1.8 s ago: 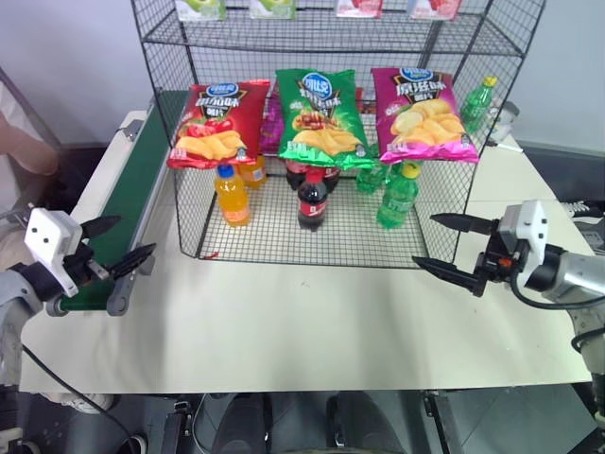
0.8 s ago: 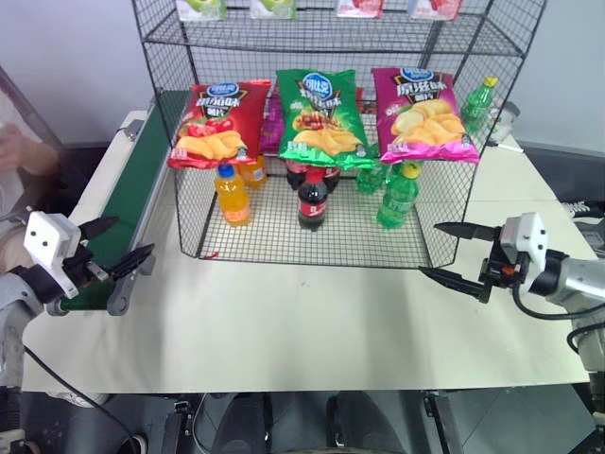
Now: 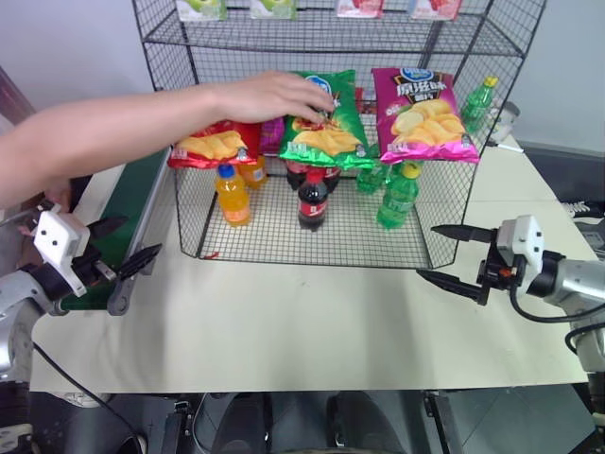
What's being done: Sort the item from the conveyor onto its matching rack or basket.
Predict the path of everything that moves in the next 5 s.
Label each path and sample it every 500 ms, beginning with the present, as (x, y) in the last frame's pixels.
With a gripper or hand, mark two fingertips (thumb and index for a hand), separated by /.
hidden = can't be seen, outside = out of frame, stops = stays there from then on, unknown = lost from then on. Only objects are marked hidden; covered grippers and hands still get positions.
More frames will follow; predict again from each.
green chip bag: (323, 118) (224, 107) (101, 95) (44, 79) (54, 84) (125, 91) (172, 104) (156, 120) (144, 137) (130, 160) (119, 185)
left gripper: (128, 219)/(162, 244) (127, 219)/(161, 244) (127, 220)/(161, 245) (127, 219)/(161, 244) (127, 217)/(162, 242) (129, 215)/(164, 239) (131, 213)/(165, 236) (125, 215)/(161, 236) (100, 205)/(144, 234) (64, 228)/(110, 265) (28, 246)/(71, 285)
right gripper: (431, 229)/(416, 270) (427, 227)/(412, 269) (423, 225)/(407, 267) (417, 222)/(402, 264) (413, 218)/(398, 261) (412, 214)/(396, 257) (412, 215)/(397, 258) (412, 216)/(398, 259) (380, 220)/(372, 265) (345, 226)/(341, 273) (316, 244)/(319, 295)
hand on the right: (304, 112)/(334, 107) (212, 102)/(230, 99) (97, 86)/(107, 76) (24, 59)/(26, 32) (25, 55)/(34, 39) (100, 69)/(108, 72) (154, 102)/(163, 112) (96, 112)/(117, 107) outside (28, 259)/(34, 272) (29, 263)/(34, 274)
hand on the left: outside outside outside (53, 87)/(41, 98) (28, 70)/(17, 73) (16, 76)/(3, 77) (13, 83)/(2, 83) (13, 90)/(2, 91) (15, 95)/(0, 108) (11, 107)/(0, 117) (15, 103)/(0, 117)

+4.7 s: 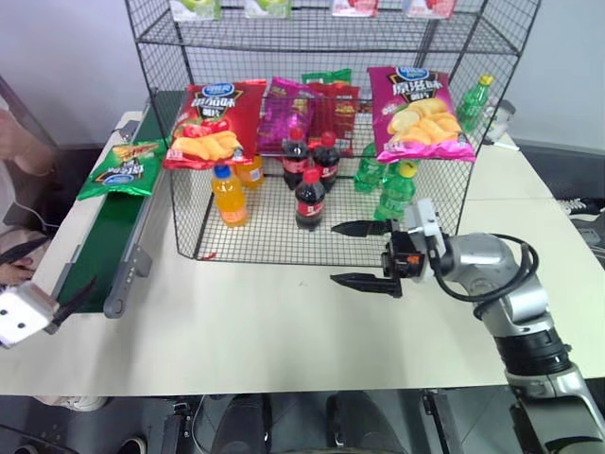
green chip bag: (125, 169) (115, 195) (102, 225) (91, 262) (93, 264) (109, 261) (159, 257) (229, 242) (266, 235) (280, 239) (295, 242)
left gripper: (49, 237)/(96, 277) (13, 252)/(55, 290) (22, 251)/(61, 288) (42, 248)/(76, 287) (66, 261)/(85, 286) (95, 268)/(100, 278) (143, 261)/(147, 269) (203, 246)/(209, 252) (228, 236)/(235, 245) (220, 233)/(229, 248) (212, 230)/(223, 252)
right gripper: (331, 229)/(329, 276) (305, 254)/(312, 308) (306, 251)/(310, 304) (307, 243)/(308, 295) (311, 236)/(311, 287) (315, 235)/(315, 286) (322, 236)/(322, 282) (330, 236)/(328, 275) (328, 237)/(322, 268) (320, 244)/(315, 263) (312, 251)/(308, 258)
hand on the left: (9, 112)/(0, 121) (19, 96)/(0, 113) (27, 64)/(2, 66) (21, 59)/(0, 64) (21, 59)/(0, 64) (22, 58)/(0, 62) (25, 57)/(0, 59) stops

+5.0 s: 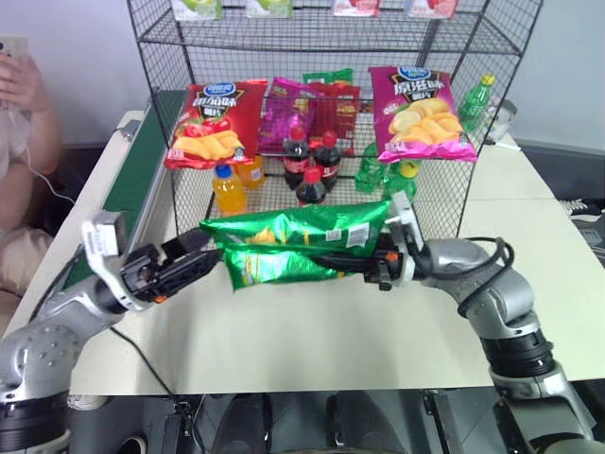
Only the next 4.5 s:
green chip bag: (295, 242) (309, 192) (324, 145) (331, 119) (333, 108) (320, 113) (315, 103) (312, 104) (315, 115) (319, 116)
left gripper: (212, 230)/(223, 252) (199, 219)/(216, 242) (189, 209)/(214, 231) (181, 201)/(212, 223) (175, 201)/(209, 223) (176, 203)/(209, 225) (177, 205)/(211, 226) (177, 208)/(211, 231) (163, 220)/(196, 246) (143, 234)/(173, 259)
right gripper: (312, 251)/(308, 258) (329, 194)/(325, 202) (344, 140)/(339, 150) (352, 115)/(345, 126) (355, 104)/(317, 142) (354, 74)/(281, 142) (330, 76)/(281, 136) (322, 89)/(283, 140) (368, 160)/(340, 207) (427, 237)/(418, 280)
hand on the left: (29, 58)/(0, 57) (23, 50)/(0, 49) (17, 45)/(0, 46) (13, 42)/(0, 43) (12, 40)/(0, 43) (9, 42)/(0, 45) (17, 42)/(0, 40) (18, 41)/(0, 39) (25, 40)/(1, 33) (30, 40)/(2, 28)

